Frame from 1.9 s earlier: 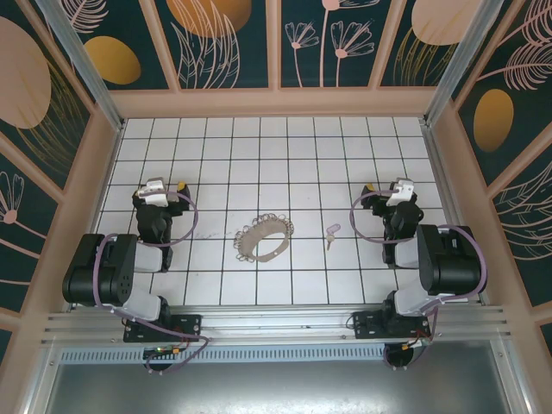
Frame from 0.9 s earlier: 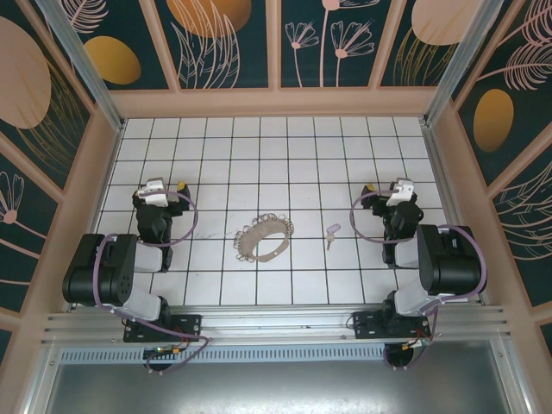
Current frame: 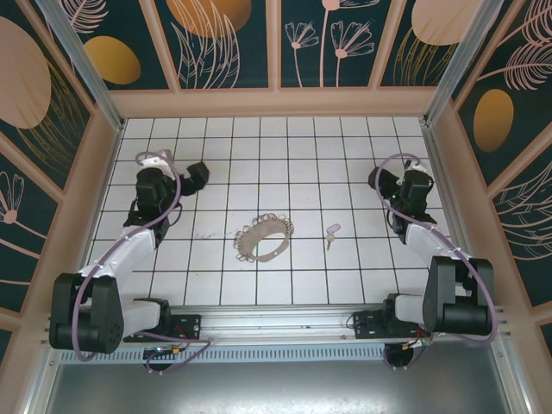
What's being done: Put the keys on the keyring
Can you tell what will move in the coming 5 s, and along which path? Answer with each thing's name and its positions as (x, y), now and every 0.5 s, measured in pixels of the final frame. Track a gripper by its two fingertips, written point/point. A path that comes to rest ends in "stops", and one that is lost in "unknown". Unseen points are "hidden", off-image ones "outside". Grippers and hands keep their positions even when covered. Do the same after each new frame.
robot's left gripper: (177, 173)/(202, 165) (235, 202)/(258, 206) (275, 209)/(286, 216) (283, 226)/(290, 232) (286, 224)/(292, 230) (288, 226)/(294, 231) (286, 230)/(291, 235) (286, 233)/(290, 237) (289, 234)/(289, 234) (291, 231)/(291, 231) (287, 224)/(295, 234)
robot's right gripper: (378, 171)/(397, 182) (357, 188)/(375, 197) (351, 195)/(366, 204) (350, 197)/(365, 205) (349, 197)/(364, 205) (348, 199)/(363, 207) (348, 199)/(363, 207) (348, 201)/(363, 209) (347, 201)/(362, 209) (343, 200)/(353, 206) (334, 201)/(345, 206)

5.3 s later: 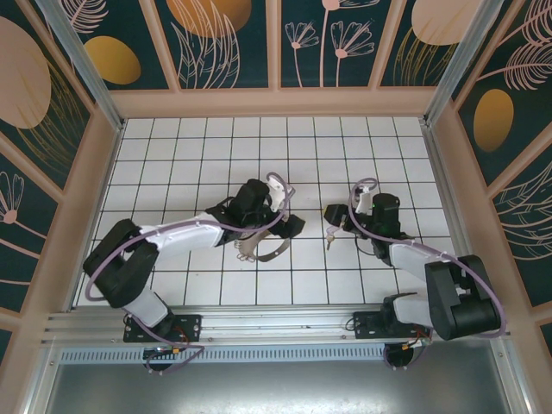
metal key organizer with rings: (264, 238) (264, 238) (264, 238) (264, 238) (264, 236) (263, 232) (277, 204) (291, 170) (301, 161) (301, 169) (296, 168)
robot's left gripper: (281, 205)/(302, 221) (250, 181)/(279, 186) (243, 181)/(269, 178) (242, 180)/(266, 177) (242, 181)/(266, 177) (235, 177)/(261, 173) (235, 142)/(265, 143) (260, 128)/(280, 134) (287, 128)/(292, 135) (296, 136)/(298, 140) (296, 147)/(297, 149)
robot's right gripper: (324, 209)/(335, 212) (299, 227)/(308, 227) (292, 230)/(301, 230) (288, 232)/(294, 231) (289, 234)/(292, 234) (290, 230)/(291, 230) (294, 189)/(294, 189) (314, 143)/(314, 143) (311, 139)/(311, 139) (305, 144)/(305, 144) (303, 145)/(303, 145)

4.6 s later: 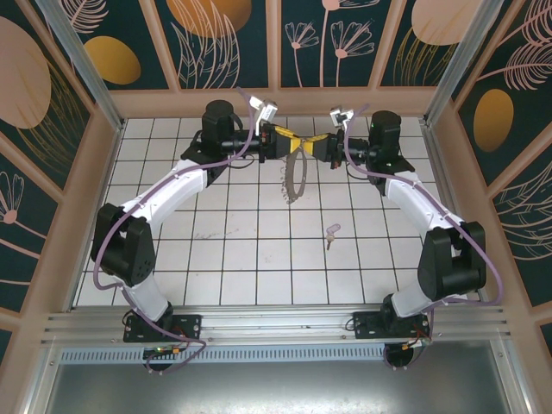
metal key organizer with rings: (295, 172) (297, 167) (292, 168) (292, 170) (289, 174) (287, 177) (287, 175) (283, 168) (284, 169) (287, 176) (285, 175)
robot's left gripper: (296, 138)/(298, 141) (294, 146)/(296, 149) (281, 136)/(282, 139) (281, 142)/(282, 145) (282, 143)/(282, 146) (283, 145)/(284, 148) (284, 143)/(285, 148) (281, 140)/(284, 146) (282, 141)/(284, 145) stops
robot's right gripper: (304, 145)/(304, 145) (302, 146)/(302, 146) (299, 147)/(299, 147) (293, 148)/(293, 148) stops

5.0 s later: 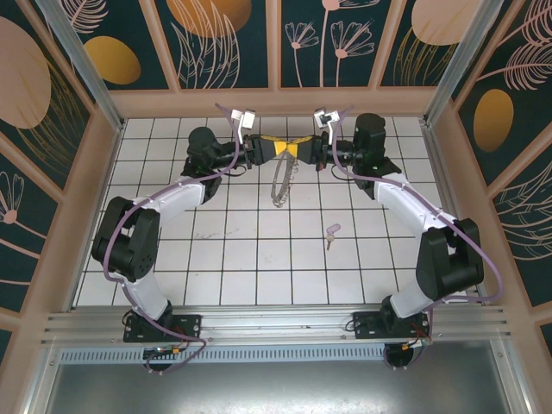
metal key organizer with rings: (285, 176) (286, 168) (286, 165) (287, 161) (287, 162) (290, 165) (287, 169) (290, 169) (292, 169) (292, 175) (289, 175)
robot's left gripper: (285, 144)/(285, 145) (285, 147)/(285, 147) (282, 137)/(282, 137) (279, 135)/(279, 135) (284, 134)/(284, 134) (287, 139)/(287, 140) (287, 140)/(287, 140) (282, 144)/(282, 144) (290, 145)/(290, 146) (290, 150)/(290, 150) (285, 154)/(285, 155)
robot's right gripper: (288, 147)/(288, 147) (309, 140)/(314, 137) (313, 139)/(318, 137) (305, 147)/(308, 143) (298, 140)/(301, 134) (292, 141)/(293, 136) (294, 148)/(297, 141) (322, 149)/(329, 146) (324, 159)/(331, 158) stops

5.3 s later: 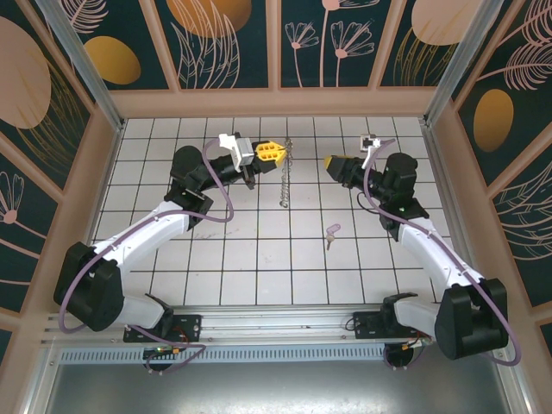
key with purple tag: (331, 235) (331, 235) (331, 235) (331, 235) (329, 236) (327, 235) (325, 234) (322, 232) (317, 229) stops
robot's right gripper: (326, 158)/(331, 158) (333, 189)/(340, 193) (329, 226)/(337, 230) (329, 232)/(336, 235) (328, 232)/(332, 233) (329, 230)/(329, 230) (329, 223)/(329, 223) (325, 232)/(325, 232) (319, 229)/(323, 229) (313, 221)/(325, 226) (313, 229)/(325, 237)

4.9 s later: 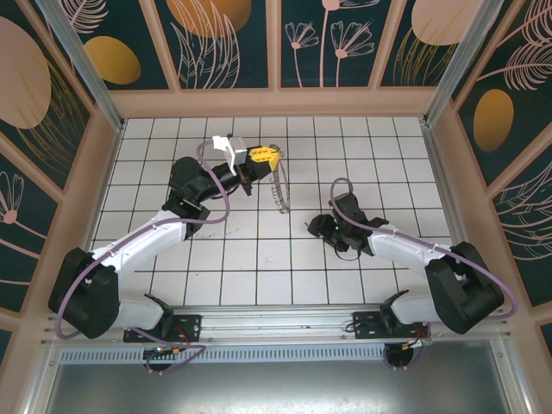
key with purple tag: (317, 229) (317, 229) (317, 229) (317, 230) (317, 230) (317, 230) (317, 230) (319, 219) (327, 181) (317, 174) (308, 171)
robot's left gripper: (277, 154)/(277, 154) (276, 154)/(276, 154) (276, 154)/(276, 154) (278, 155)/(278, 155) (278, 155)/(278, 155) (278, 155)/(278, 155) (279, 156)/(279, 156) (279, 157)/(279, 157) (280, 159)/(280, 159) (283, 158)/(283, 159) (289, 156)/(289, 156)
robot's right gripper: (313, 229)/(327, 238) (313, 228)/(322, 235) (315, 230)/(322, 236) (317, 230)/(323, 235) (315, 229)/(320, 234) (315, 229)/(319, 232) (318, 229)/(321, 231) (323, 219)/(323, 219) (329, 175)/(329, 175) (320, 168)/(320, 168) (309, 169)/(309, 169)

